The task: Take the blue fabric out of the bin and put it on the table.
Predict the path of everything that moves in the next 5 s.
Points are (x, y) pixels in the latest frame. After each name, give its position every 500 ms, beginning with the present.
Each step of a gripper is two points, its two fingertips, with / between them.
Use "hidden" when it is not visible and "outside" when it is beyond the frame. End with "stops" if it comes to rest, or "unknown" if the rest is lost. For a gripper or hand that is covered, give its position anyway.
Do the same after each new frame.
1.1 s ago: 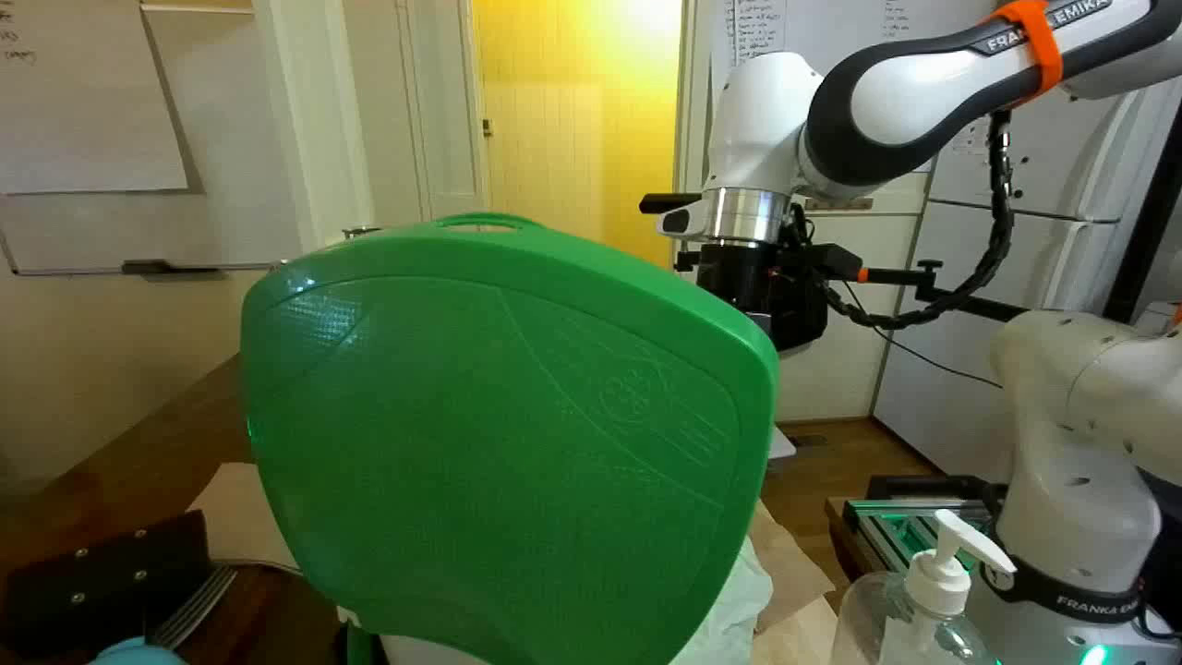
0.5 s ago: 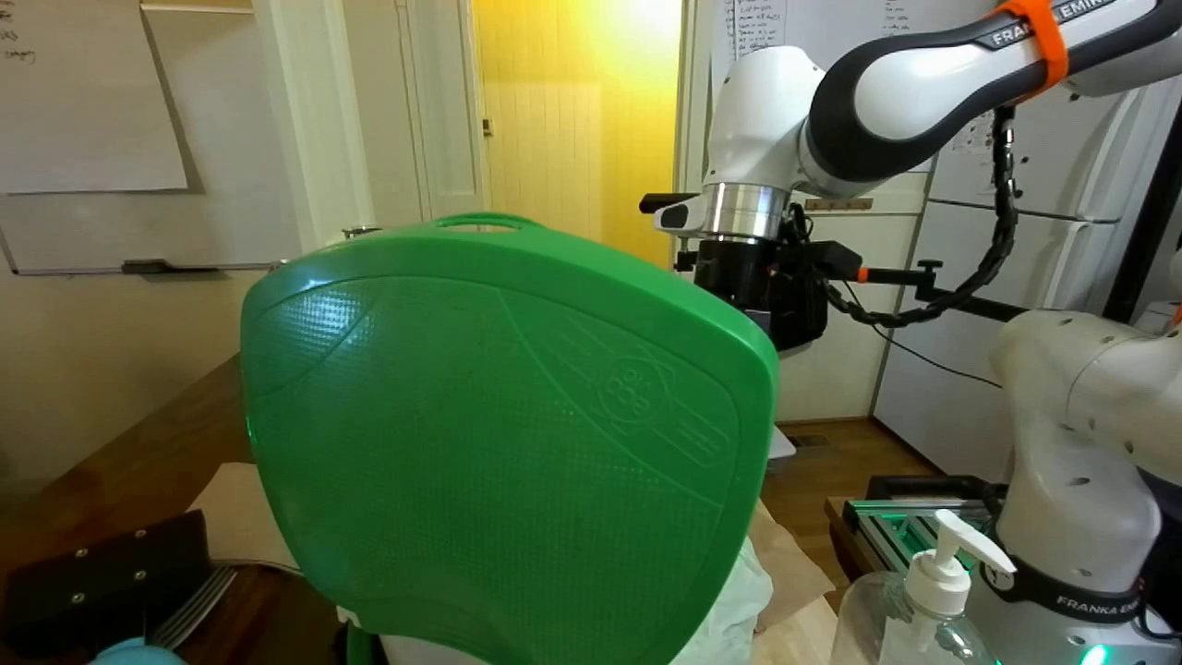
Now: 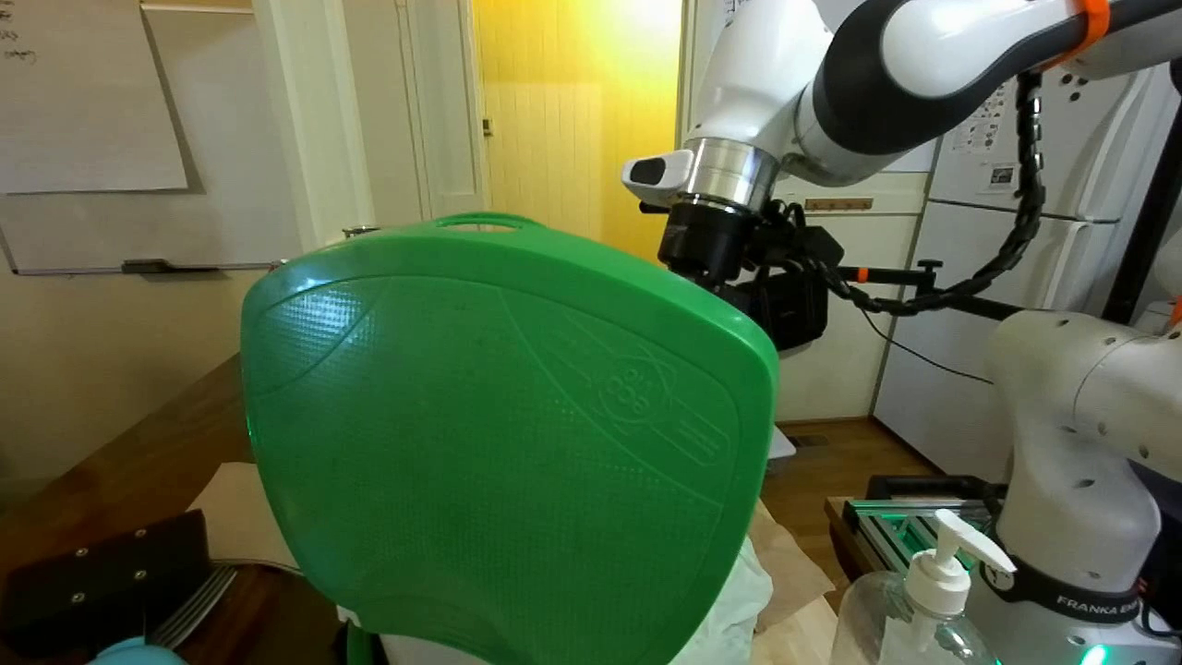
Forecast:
gripper: (639, 380)/(682, 407) (610, 431)/(668, 466) (595, 463)/(668, 502) (559, 458)/(627, 505) (558, 496)/(618, 543) (567, 529)/(586, 545) (561, 490)/(562, 491) (560, 403)/(561, 403) (563, 304)/(564, 304) (581, 238)/(582, 238) (609, 245)/(609, 245)

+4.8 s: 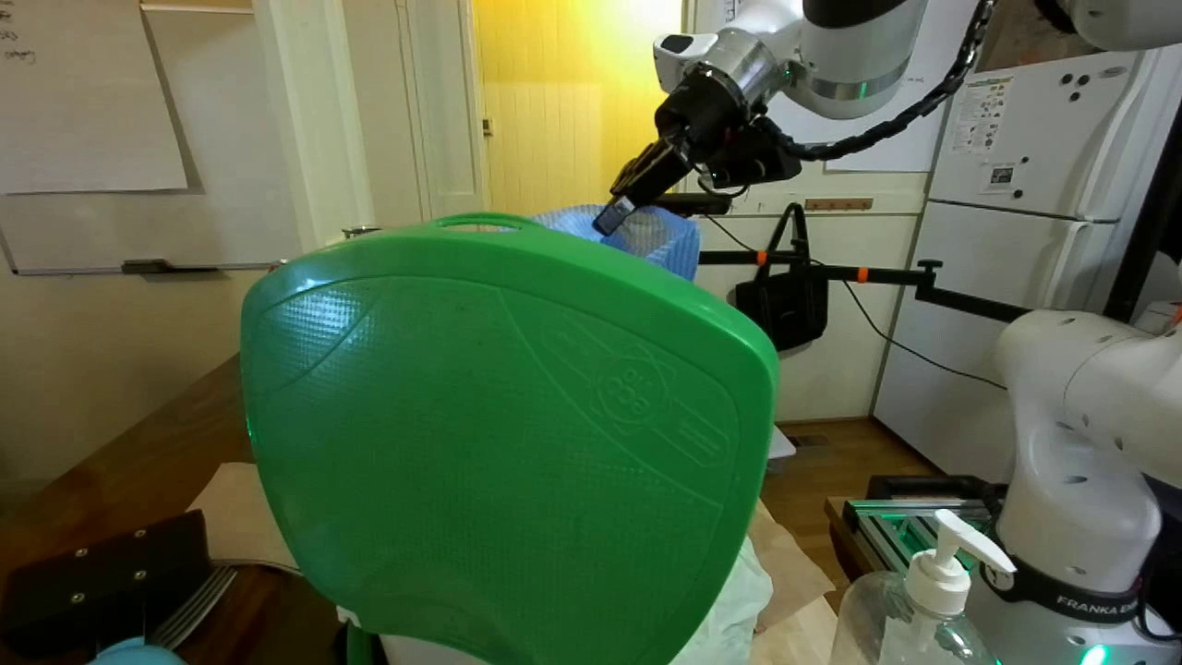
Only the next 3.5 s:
gripper: (599, 234)/(599, 234) (624, 270)/(625, 271) (635, 293)/(635, 293) (632, 317)/(632, 317) (629, 347)/(627, 350) (629, 344)/(616, 358) (629, 309)/(607, 325) (643, 288)/(619, 302)

